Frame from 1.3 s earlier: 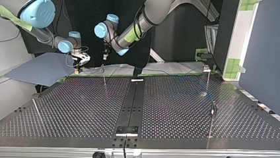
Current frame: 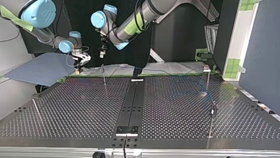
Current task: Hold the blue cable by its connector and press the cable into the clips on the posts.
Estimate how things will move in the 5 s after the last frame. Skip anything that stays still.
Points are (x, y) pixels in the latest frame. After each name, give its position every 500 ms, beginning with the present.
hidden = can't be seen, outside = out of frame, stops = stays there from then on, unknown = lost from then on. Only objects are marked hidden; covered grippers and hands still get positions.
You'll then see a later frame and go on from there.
robot's left gripper: (103, 55) (108, 54) (114, 52) (119, 49) (122, 47) (126, 45) (130, 42) (137, 39) stops
robot's right gripper: (80, 71) (82, 71) (82, 71) (82, 71) (81, 72) (76, 75) (75, 77) (71, 78) stops

